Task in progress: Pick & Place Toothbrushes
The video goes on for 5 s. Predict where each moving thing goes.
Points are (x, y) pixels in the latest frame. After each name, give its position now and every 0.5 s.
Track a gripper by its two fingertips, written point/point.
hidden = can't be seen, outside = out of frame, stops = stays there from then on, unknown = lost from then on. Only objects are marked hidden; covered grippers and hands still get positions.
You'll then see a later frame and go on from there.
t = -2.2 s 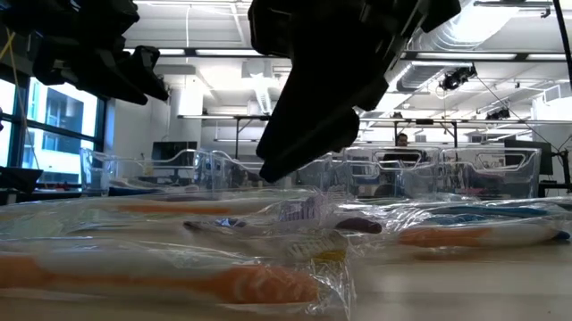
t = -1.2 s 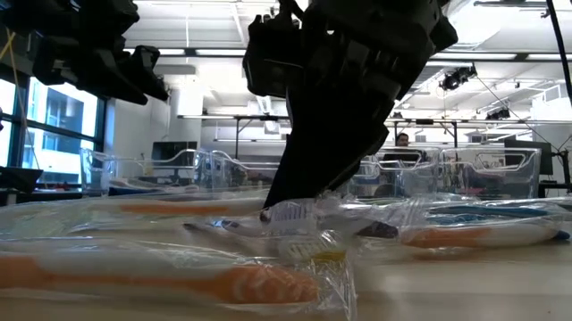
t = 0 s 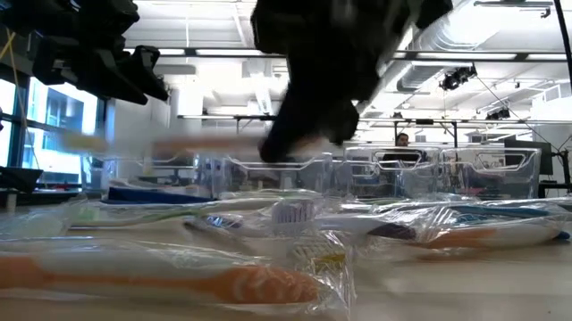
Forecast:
wrapped orange and white toothbrush: (195, 144) (247, 49) (312, 40) (344, 79) (363, 106) (374, 125) (380, 144) (383, 164) (386, 184) stops
robot's right gripper: (271, 148)/(271, 150) (298, 44)/(299, 47) (343, 44)/(345, 46) (362, 81)/(363, 82) (383, 108)/(385, 108) (389, 119)/(391, 119) (403, 142)/(405, 142) (396, 157)/(398, 158) (387, 155)/(394, 156) (384, 135)/(387, 136) (384, 90)/(384, 90)

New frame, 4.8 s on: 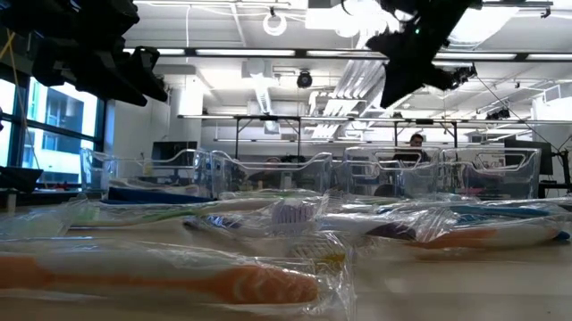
robot's left gripper: (165, 99)/(146, 103) (165, 99)/(146, 103) (165, 99)/(146, 103) (165, 99)/(146, 103) (165, 99)/(145, 103) (165, 77)/(136, 72) (147, 78)/(112, 67) (145, 118)/(107, 113) (159, 145)/(118, 141) (164, 185)/(124, 185) (166, 213)/(127, 216)
robot's right gripper: (384, 107)/(384, 107) (371, 63)/(371, 63) (361, 31)/(361, 31) (354, 59)/(354, 59) (347, 80)/(347, 80) (343, 77)/(343, 77) stops

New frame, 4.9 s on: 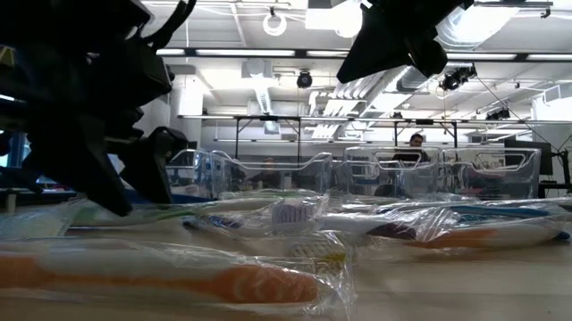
wrapped green and white toothbrush: (175, 213) (175, 213) (175, 213) (182, 212) (189, 186) (210, 146) (235, 105) (253, 93) (262, 126) (271, 158) (270, 169)
robot's left gripper: (166, 206)/(127, 208) (168, 220)/(129, 224) (165, 221)/(133, 225) (154, 223)/(146, 224) (154, 204)/(151, 204) (207, 106)/(206, 106) (232, 83)/(232, 83) (246, 94)/(246, 94) (261, 132)/(261, 132) (265, 156)/(265, 156) (264, 160)/(265, 160)
robot's right gripper: (343, 77)/(343, 77) (343, 78)/(343, 78) (343, 78)/(343, 78) (343, 78)/(343, 78) (341, 75)/(341, 75) (339, 38)/(339, 38) (341, 25)/(341, 25) (342, 28)/(342, 28) (342, 30)/(342, 30) stops

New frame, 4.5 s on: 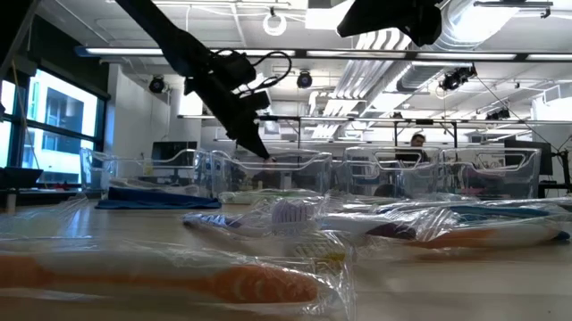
wrapped green and white toothbrush: (271, 158) (270, 169) (269, 180) (268, 191) stops
robot's left gripper: (265, 156)/(265, 156) (264, 160)/(265, 160) (263, 160)/(265, 160) (260, 150)/(260, 151) (261, 121)/(261, 121) (216, 102)/(216, 102) (168, 62)/(167, 62) (142, 47)/(142, 47) (138, 52)/(138, 52) stops
robot's right gripper: (343, 31)/(343, 31) (344, 32)/(344, 32) (344, 32)/(344, 32) (344, 32)/(344, 33) (344, 35)/(344, 35) (344, 35)/(344, 35) (344, 35)/(344, 35) (343, 35)/(343, 35) (343, 34)/(343, 34) (343, 34)/(343, 34) (438, 100)/(439, 102)

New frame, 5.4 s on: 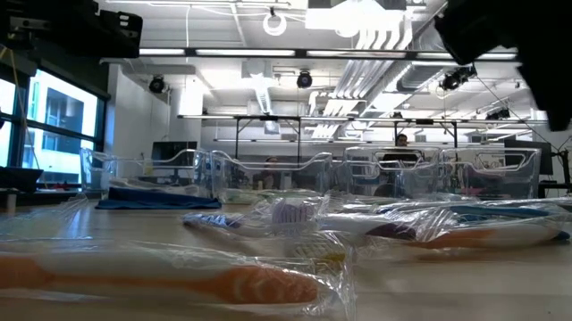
wrapped blue and white toothbrush: (492, 211) (492, 211) (492, 211) (495, 206) (492, 185) (439, 87) (403, 71) (382, 82) (397, 100) (419, 115) (434, 125)
robot's right gripper: (543, 107)/(557, 125) outside outside outside outside (488, 99)/(488, 100) (412, 83)/(413, 84) (400, 104)/(401, 105) (408, 118)/(409, 118) (443, 131)/(445, 130) (457, 135)/(458, 135)

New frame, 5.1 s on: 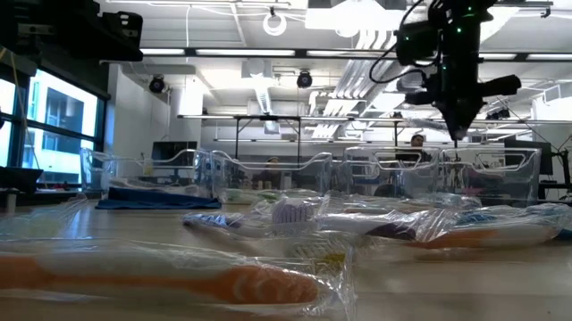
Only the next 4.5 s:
wrapped blue and white toothbrush: (436, 127) (448, 134) (462, 148) (468, 157) (471, 166) (481, 189) stops
robot's right gripper: (461, 139)/(462, 138) (473, 147)/(474, 147) (477, 151)/(479, 151) (488, 161)/(489, 160) (480, 160)/(489, 158) (459, 153)/(473, 152) (434, 127)/(434, 127) (346, 48)/(346, 48) (347, 12)/(347, 12) (341, 56)/(341, 56)

